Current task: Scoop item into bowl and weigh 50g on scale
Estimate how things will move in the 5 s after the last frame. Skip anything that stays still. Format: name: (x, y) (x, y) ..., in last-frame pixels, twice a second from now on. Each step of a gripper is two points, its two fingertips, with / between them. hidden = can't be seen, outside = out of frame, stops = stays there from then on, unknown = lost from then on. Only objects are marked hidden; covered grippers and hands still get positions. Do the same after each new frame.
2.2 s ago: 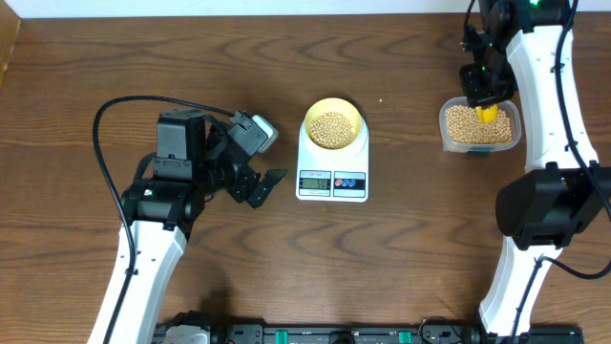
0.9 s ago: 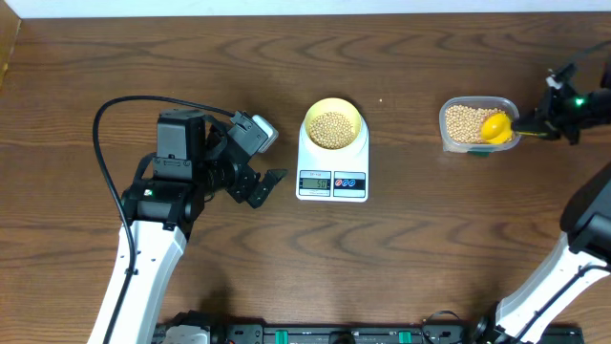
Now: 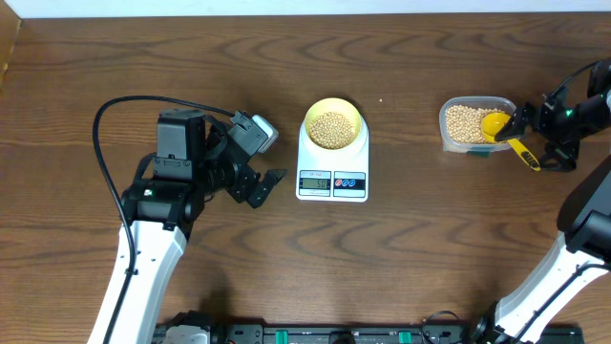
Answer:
robot's right gripper: (498, 139)/(532, 166) (510, 125)/(546, 154) (561, 85)/(609, 116) (567, 99)/outside (561, 92)/outside (574, 95)/outside (572, 98)/outside (539, 89)/outside (492, 145)/(564, 131) (463, 187)/(524, 176) (455, 195)/(512, 185)

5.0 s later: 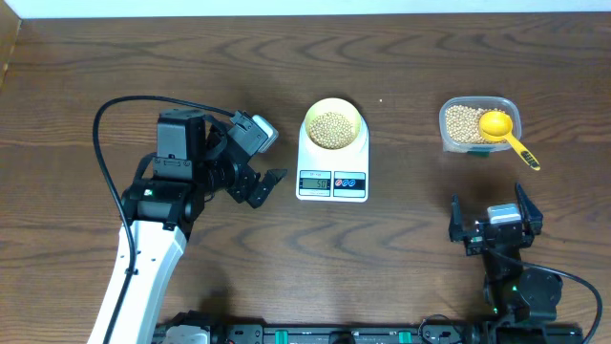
robot's left gripper: (250, 136)/(283, 172) (250, 136)/(283, 172) (250, 136)/(283, 172) (250, 136)/(283, 172) (250, 136)/(283, 172) (250, 136)/(283, 172) (249, 136)/(283, 172) (204, 125)/(255, 149) (179, 172)/(233, 181) (170, 189)/(223, 192) (172, 193)/(223, 195)

